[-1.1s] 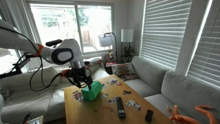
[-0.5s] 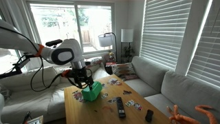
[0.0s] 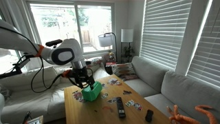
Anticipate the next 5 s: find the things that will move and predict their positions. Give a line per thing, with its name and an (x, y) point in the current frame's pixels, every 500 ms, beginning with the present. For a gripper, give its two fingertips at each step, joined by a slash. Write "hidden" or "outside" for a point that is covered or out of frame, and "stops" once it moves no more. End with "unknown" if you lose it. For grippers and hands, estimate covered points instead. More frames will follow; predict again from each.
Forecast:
green plastic toolbox: (92, 91) (92, 91) (93, 91) (93, 92) (94, 92) (95, 92) (96, 92) stops
gripper: (92, 90)/(83, 89) (92, 90)/(84, 89) (92, 89)/(85, 89) (93, 90)/(85, 92) (93, 90)/(85, 92) (95, 90)/(86, 92) (94, 90)/(88, 92) stops

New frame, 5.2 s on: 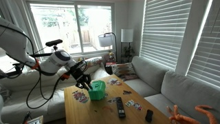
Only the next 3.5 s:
green plastic toolbox: (97, 91) (96, 89) (90, 88) (90, 89) (92, 89) stops
gripper: (92, 89)/(90, 91) (90, 88)/(88, 90) (84, 93)/(81, 94) (81, 97)/(78, 98) (84, 93)/(75, 95) (85, 86)/(76, 88) (87, 79)/(79, 79) (88, 73)/(81, 72)

